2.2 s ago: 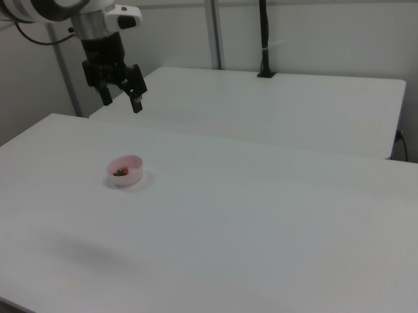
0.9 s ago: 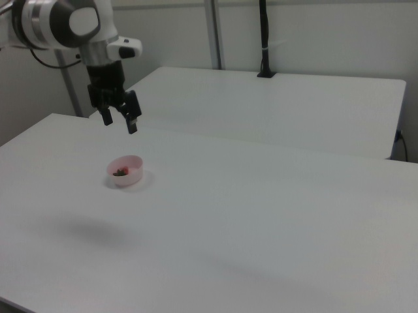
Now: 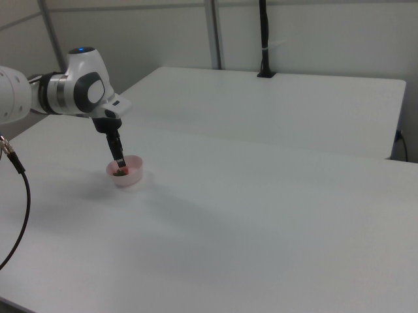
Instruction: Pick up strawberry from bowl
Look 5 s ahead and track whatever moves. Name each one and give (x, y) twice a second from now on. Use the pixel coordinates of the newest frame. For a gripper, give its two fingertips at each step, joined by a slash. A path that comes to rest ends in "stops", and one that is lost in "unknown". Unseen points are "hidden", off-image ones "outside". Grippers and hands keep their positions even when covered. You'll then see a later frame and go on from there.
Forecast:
gripper: (121, 165)/(119, 151) (126, 170)/(124, 157) (127, 176)/(125, 164) (125, 181)/(124, 174) (127, 170)/(126, 164) (127, 177)/(120, 166) (123, 177)/(115, 171) (123, 172)/(117, 168) (120, 161)/(116, 158) (122, 169)/(114, 162) (132, 182)/(122, 176)

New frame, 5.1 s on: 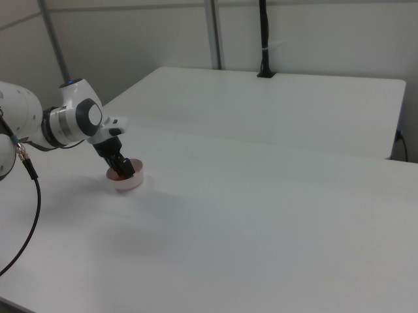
red strawberry: (123, 177) (124, 179) (124, 180) (124, 181) (125, 180) (125, 178) (124, 175) (122, 171) (122, 169) (135, 183) (147, 198)
gripper: (132, 183)/(123, 178) (129, 181)/(127, 180) (133, 177)/(123, 171) (127, 181)/(117, 174) (122, 185)/(116, 180) (123, 183)/(118, 179) (122, 174)/(117, 170) (118, 163)/(113, 160) (121, 171)/(114, 169) (146, 195)/(138, 193) (154, 204)/(146, 201)

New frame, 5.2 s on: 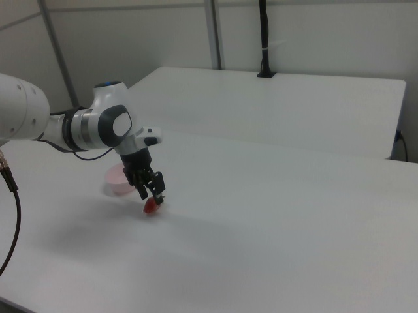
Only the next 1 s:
gripper: (157, 203)/(145, 199) (165, 166)/(148, 158) (145, 125)/(129, 114)

